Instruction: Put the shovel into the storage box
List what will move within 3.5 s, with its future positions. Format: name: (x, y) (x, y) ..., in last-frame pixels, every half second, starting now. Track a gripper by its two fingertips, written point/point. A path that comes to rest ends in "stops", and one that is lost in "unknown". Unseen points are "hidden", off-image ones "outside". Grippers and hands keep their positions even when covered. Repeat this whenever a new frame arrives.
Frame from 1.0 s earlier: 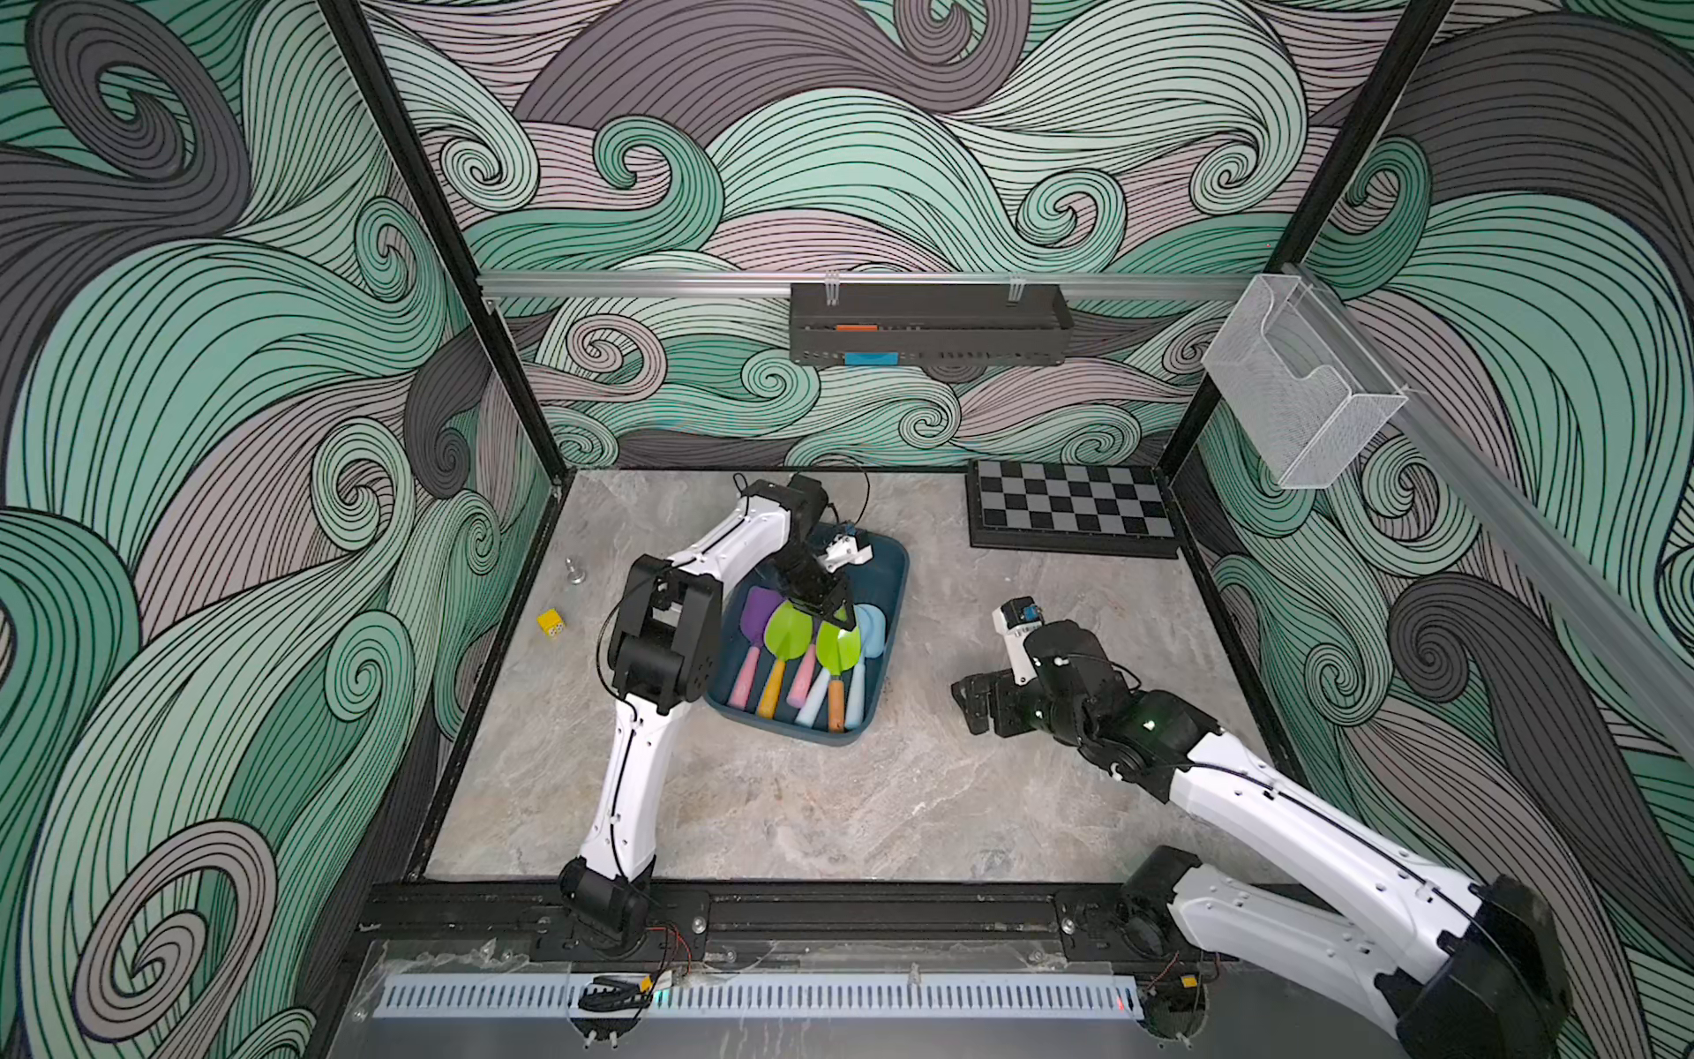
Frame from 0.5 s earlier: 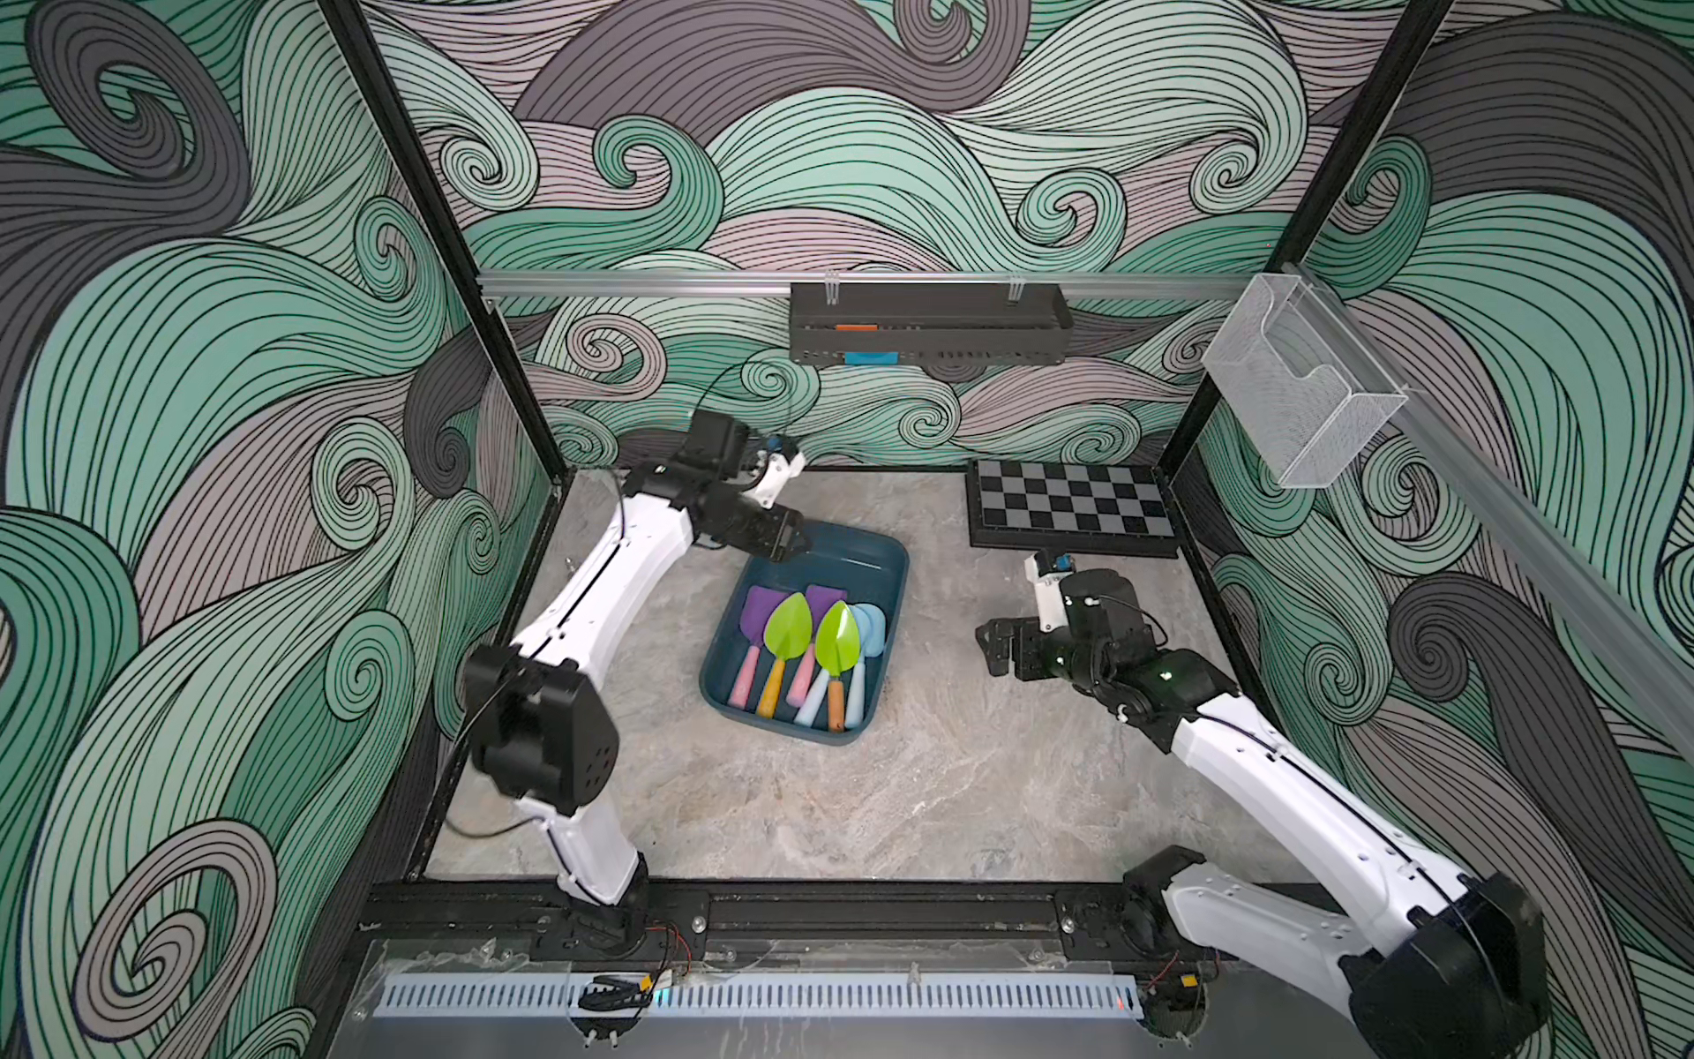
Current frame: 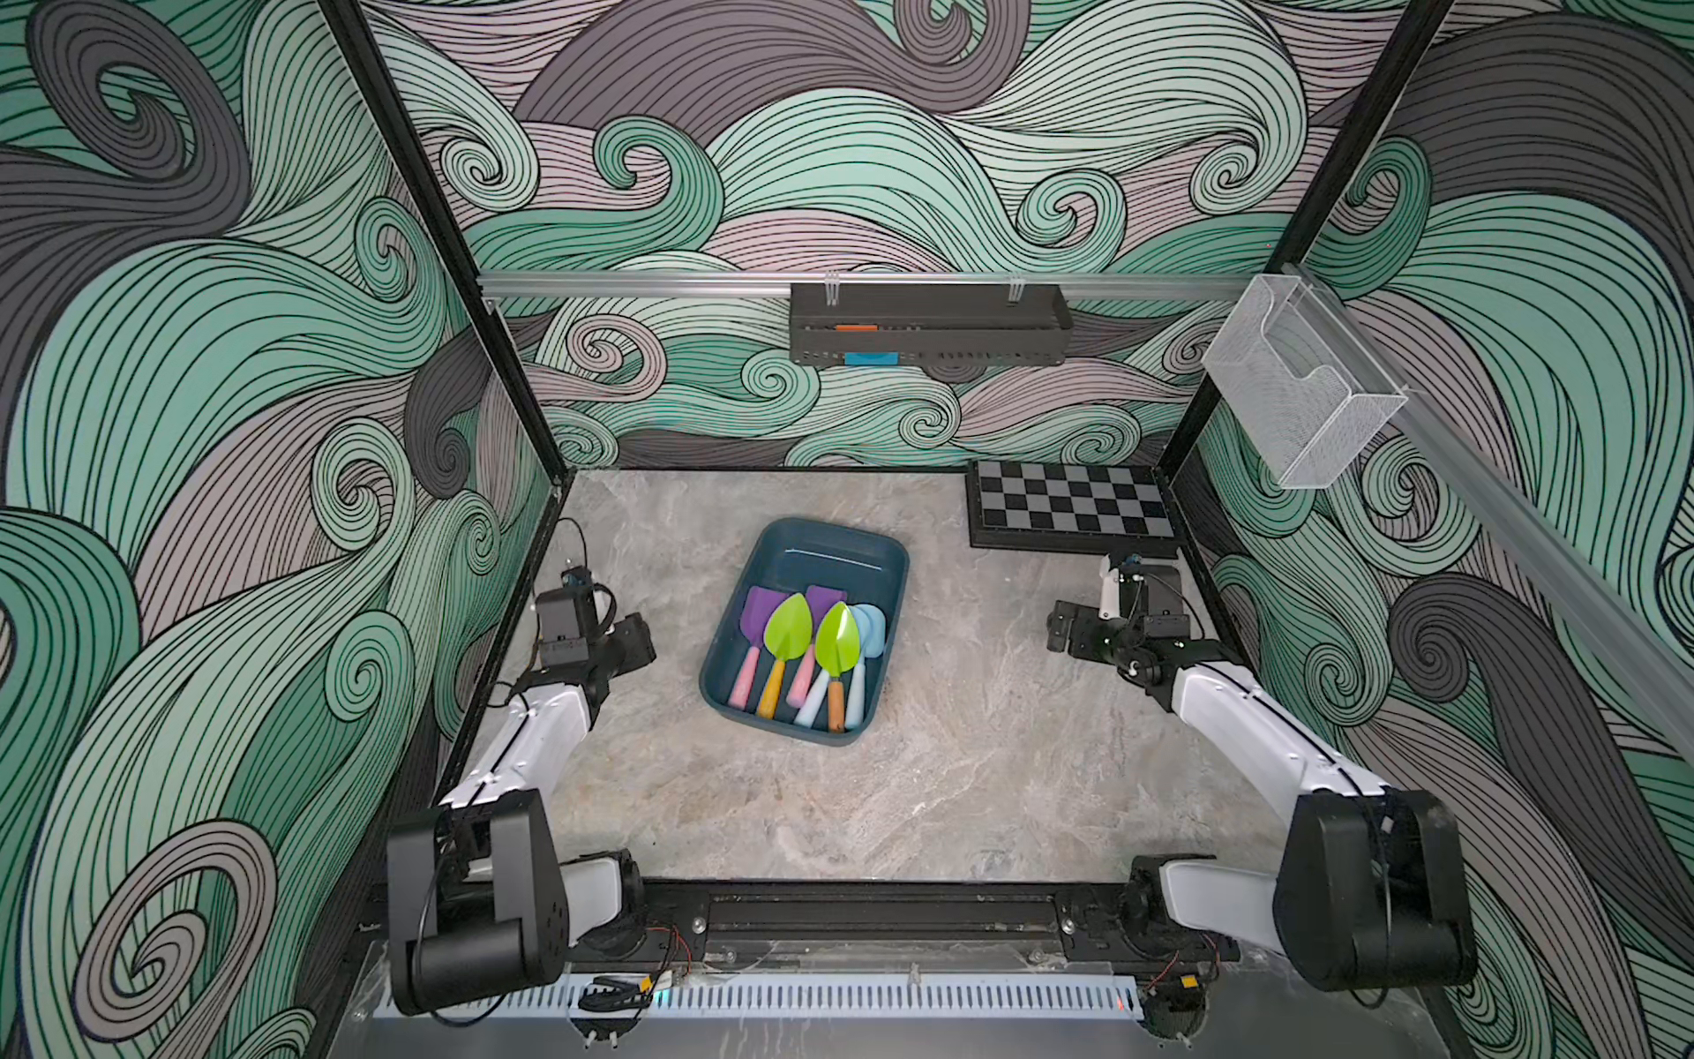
left gripper: (638, 617)/(651, 657) (643, 609)/(654, 649) (674, 609)/(678, 651) stops

